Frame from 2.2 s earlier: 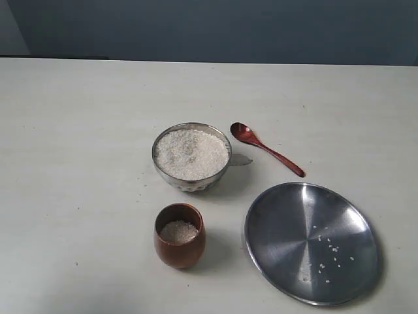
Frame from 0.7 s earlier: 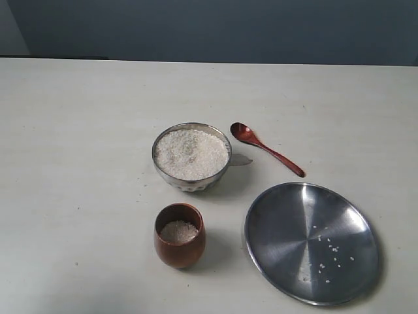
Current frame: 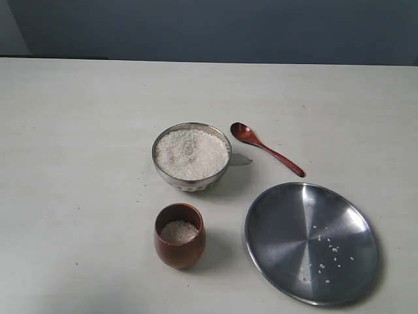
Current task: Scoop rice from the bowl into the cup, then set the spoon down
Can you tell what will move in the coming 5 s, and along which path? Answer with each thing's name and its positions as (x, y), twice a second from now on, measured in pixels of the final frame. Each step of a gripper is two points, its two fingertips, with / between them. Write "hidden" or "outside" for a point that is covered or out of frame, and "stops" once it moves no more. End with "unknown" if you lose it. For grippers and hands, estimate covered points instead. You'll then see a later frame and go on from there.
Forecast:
red wooden spoon: (265, 148) (265, 148) (265, 148) (265, 148) (265, 148) (265, 148) (265, 148) (265, 148) (267, 147) (262, 134) (252, 121)
black robot gripper: outside outside (351, 117)/(348, 104) (318, 135)/(313, 125) (288, 161)/(295, 143) (283, 170)/(296, 150) (283, 175)/(298, 155) (284, 176)/(297, 156) (287, 174)/(295, 159) (289, 154)/(293, 148) (287, 132)/(289, 126)

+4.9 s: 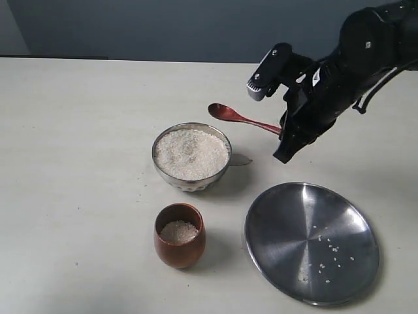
red wooden spoon: (250, 122) hidden hidden hidden hidden (219, 148) (220, 138) (223, 134) (216, 145) (218, 169) (219, 192)
black robot gripper: (286, 137)/(289, 130) (273, 135)/(274, 128) (253, 152)/(254, 145) (246, 161)/(247, 155) (245, 162)/(247, 155) (249, 154)/(251, 148) (249, 147)/(251, 140) (248, 148)/(251, 142) (244, 164)/(248, 158) (249, 189)/(253, 183) (254, 214)/(258, 208)

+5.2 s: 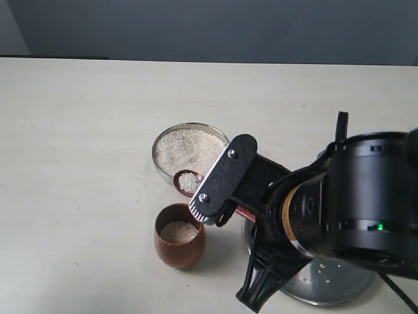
red wooden spoon: (220, 201) (225, 210) (227, 211) (227, 210) (224, 215) (222, 217) (221, 216) (220, 213) (221, 208) (224, 202) (223, 198)
black robot gripper: (256, 224)/(260, 218) (263, 230)/(266, 223) (266, 227)/(268, 219) (267, 223)/(269, 216) (265, 225)/(266, 218) (264, 225)/(264, 218) (263, 221)/(263, 214) (261, 215)/(261, 208) (261, 208)/(261, 201) (263, 201)/(263, 194) (260, 195)/(259, 188)

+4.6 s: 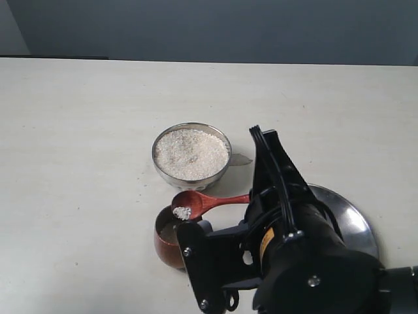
red wooden spoon: (224, 201) (222, 197) (221, 193) (218, 181) (259, 141) (292, 152) (300, 208) (304, 232) (304, 232) (316, 243) (311, 248)
black robot gripper: (263, 200)/(263, 193) (259, 194)/(258, 187) (257, 187)/(255, 181) (261, 183)/(261, 176) (293, 162)/(296, 156) (315, 182)/(320, 177) (319, 237)/(324, 232) (322, 261)/(327, 257) (320, 264)/(331, 257) (326, 274)/(350, 258) (324, 259)/(350, 238)

